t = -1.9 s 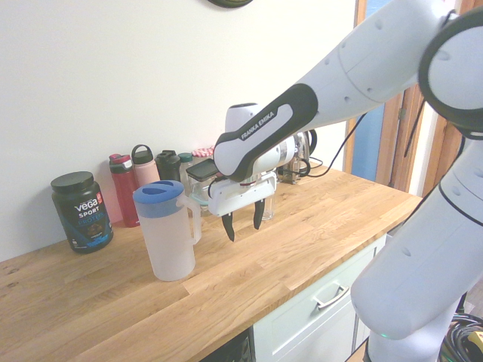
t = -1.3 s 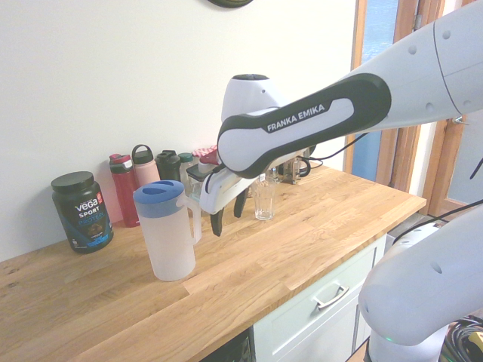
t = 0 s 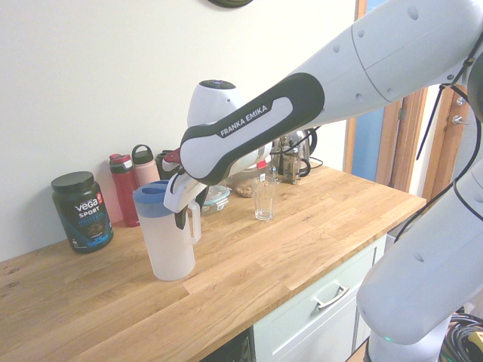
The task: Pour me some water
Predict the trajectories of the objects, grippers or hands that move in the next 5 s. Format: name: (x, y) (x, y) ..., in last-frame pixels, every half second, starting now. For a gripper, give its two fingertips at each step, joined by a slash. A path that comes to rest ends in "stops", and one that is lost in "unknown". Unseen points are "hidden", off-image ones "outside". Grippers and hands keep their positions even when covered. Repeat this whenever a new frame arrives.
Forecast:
translucent pitcher with blue lid: (167, 230) (167, 230) (166, 232) (171, 233) (208, 210) (251, 200) (272, 195) (302, 190) (320, 181) (326, 175) (314, 177)
robot gripper: (181, 229)/(198, 212) (187, 225)/(198, 211) (187, 224)/(195, 212) (192, 221)/(200, 209) (227, 196)/(235, 184) (269, 187)/(279, 175) (289, 182)/(300, 171) (320, 176)/(330, 166) (339, 165)/(346, 158) (342, 155)/(344, 150) (325, 157)/(325, 152)

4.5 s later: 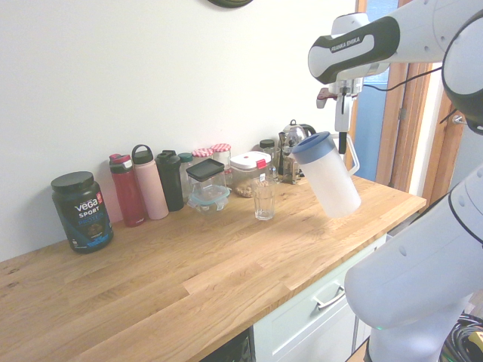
translucent pitcher with blue lid: (326, 174) (314, 177) (307, 172) (307, 170) (308, 169) (310, 167) (315, 162) (314, 165) (276, 178) (195, 168) (178, 184)
robot gripper: (342, 155)/(343, 150) (324, 157)/(325, 152) (312, 153)/(315, 148) (309, 151)/(313, 147) (307, 150)/(312, 146) (312, 145)/(316, 141) (326, 139)/(329, 134) (334, 145)/(340, 137) (300, 164)/(309, 155) (215, 163)/(226, 154) (196, 178)/(207, 169)

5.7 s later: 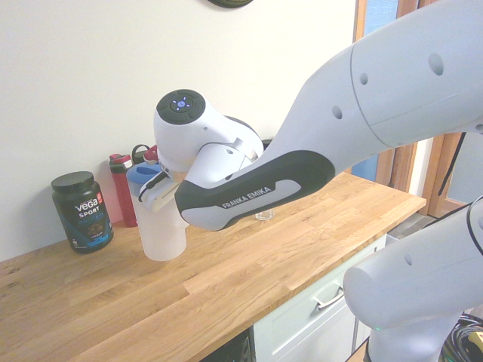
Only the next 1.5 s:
translucent pitcher with blue lid: (158, 211) (163, 215) (163, 219) (163, 222)
robot gripper: (174, 202)/(186, 192) (176, 205)/(188, 195) (177, 209)/(189, 199) (179, 212)/(191, 201)

